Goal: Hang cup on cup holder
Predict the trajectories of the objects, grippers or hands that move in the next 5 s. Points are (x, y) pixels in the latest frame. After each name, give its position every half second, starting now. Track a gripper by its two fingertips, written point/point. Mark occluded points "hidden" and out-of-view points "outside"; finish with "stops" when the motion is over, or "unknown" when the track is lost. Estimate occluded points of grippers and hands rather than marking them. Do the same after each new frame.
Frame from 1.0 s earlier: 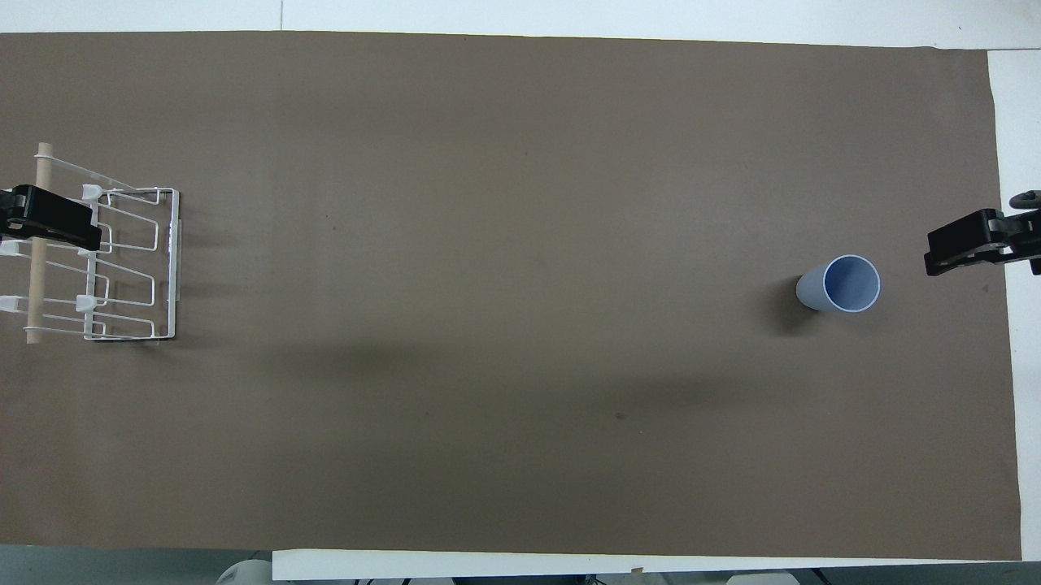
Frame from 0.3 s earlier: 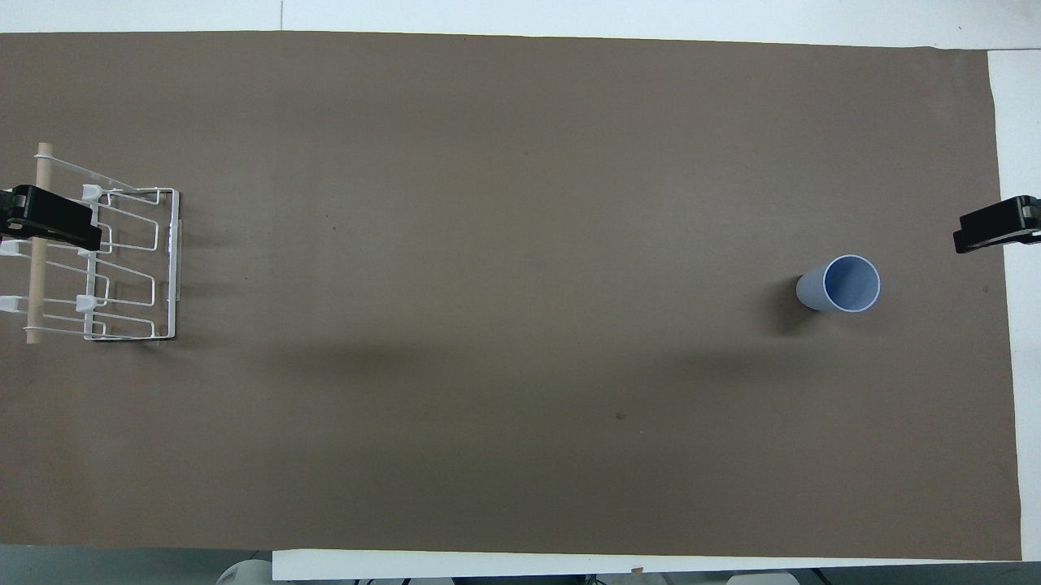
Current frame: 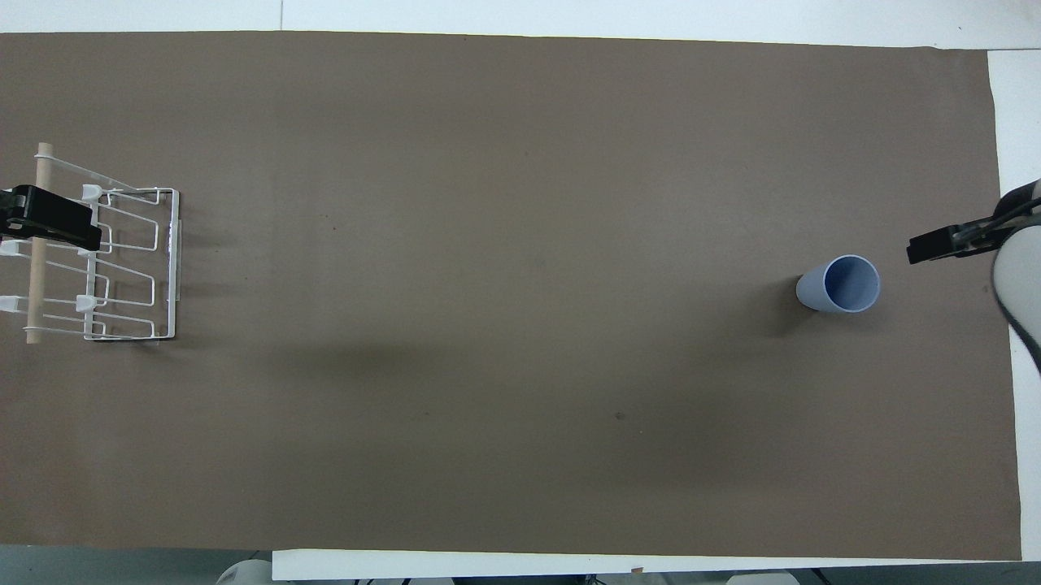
blue plastic cup: (839, 284) (839, 284) (836, 283) (784, 264) (610, 234) (398, 246) (329, 266) (325, 267) (329, 265) (257, 250) hidden
robot's left gripper: (89, 238)/outside (89, 238)/outside (89, 241)/outside (75, 245)/outside (122, 227)/(42, 266) (256, 183)/(217, 270) (280, 198)/(264, 288) (306, 220)/(295, 292) (311, 229)/(302, 289) (213, 210)/(202, 267) (9, 137)/outside
robot's right gripper: (991, 242)/(917, 254) (922, 282)/(863, 294) (873, 281)/(844, 287) (827, 275)/(824, 276) (634, 247)/(633, 246) (399, 256)/(397, 254) (349, 290)/(347, 288) (349, 289)/(347, 287) (355, 289)/(346, 280) (469, 236)/(427, 195) (743, 208)/(685, 193)

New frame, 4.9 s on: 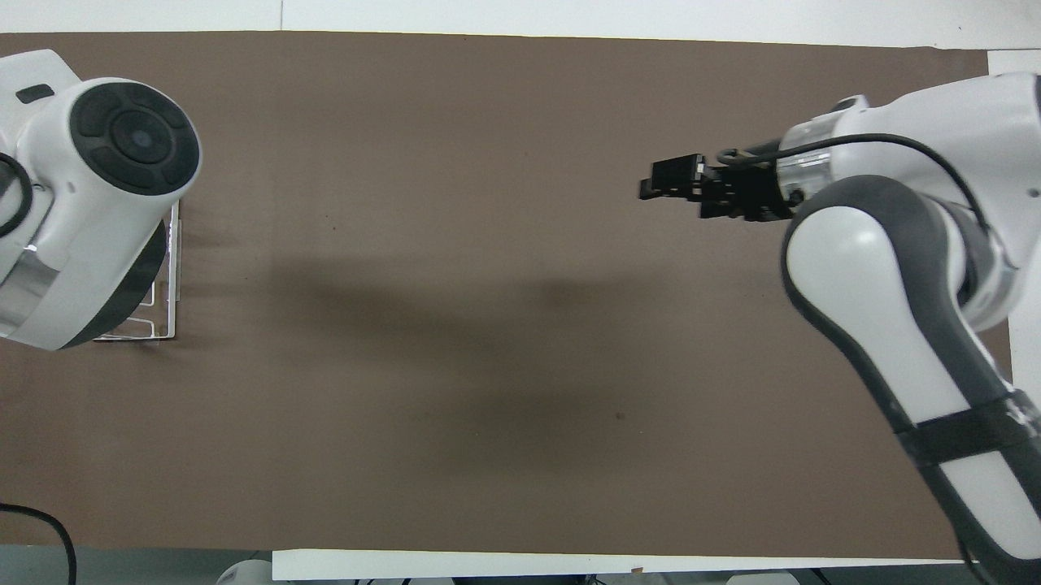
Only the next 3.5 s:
blue plastic cup: hidden hidden (54, 154) (82, 169) hidden (120, 205) stops
robot's left gripper: (51, 161)/(37, 221) outside (35, 123)/(22, 178) (67, 139)/(52, 192) (46, 108)/(26, 179) outside outside (56, 220)/outside
robot's right gripper: (673, 211)/(620, 191) (966, 210)/(873, 207) (1021, 241)/(916, 241) (1032, 252)/(926, 251) stops

